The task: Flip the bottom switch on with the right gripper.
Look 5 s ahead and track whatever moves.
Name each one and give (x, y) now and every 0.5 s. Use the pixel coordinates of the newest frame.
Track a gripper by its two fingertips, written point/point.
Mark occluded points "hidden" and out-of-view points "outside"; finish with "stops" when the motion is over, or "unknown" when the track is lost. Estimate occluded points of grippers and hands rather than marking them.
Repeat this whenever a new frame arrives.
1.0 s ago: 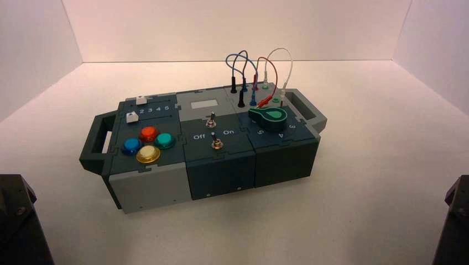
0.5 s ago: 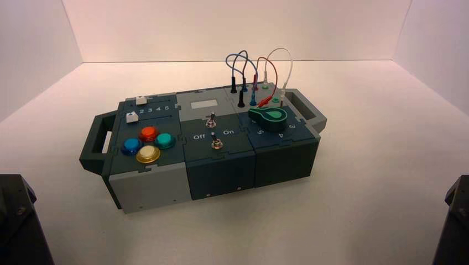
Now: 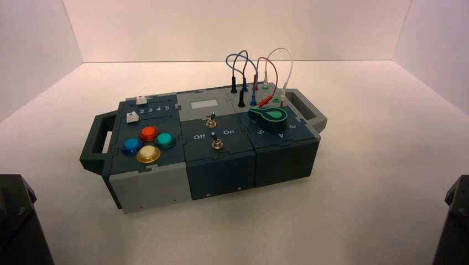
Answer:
robot's left gripper: outside outside (120, 19)/(120, 19) (125, 40)/(125, 40) (112, 53)/(112, 53) (86, 86)/(86, 86) (69, 110)/(69, 110) (97, 120)/(97, 120) (100, 133)/(100, 133) (106, 137)/(106, 137) (109, 135)/(109, 135)
robot's right gripper: outside outside (344, 16)/(344, 16) (330, 36)/(330, 36) (303, 49)/(303, 50) (281, 52)/(281, 52) (253, 73)/(253, 73) (232, 80)/(232, 80) (224, 82)/(224, 82) (202, 106)/(202, 106) (178, 132)/(178, 132)

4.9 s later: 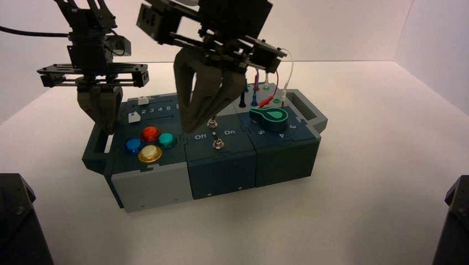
robot's right gripper: (181, 133)/(182, 133) (182, 127)/(183, 128) (194, 132)/(195, 132) (201, 143)/(202, 143) (218, 140)/(219, 140) (212, 140)/(212, 140) (197, 127)/(198, 127) (197, 135)/(197, 135) (200, 138)/(200, 138) (206, 141)/(206, 141) (216, 138)/(216, 138)

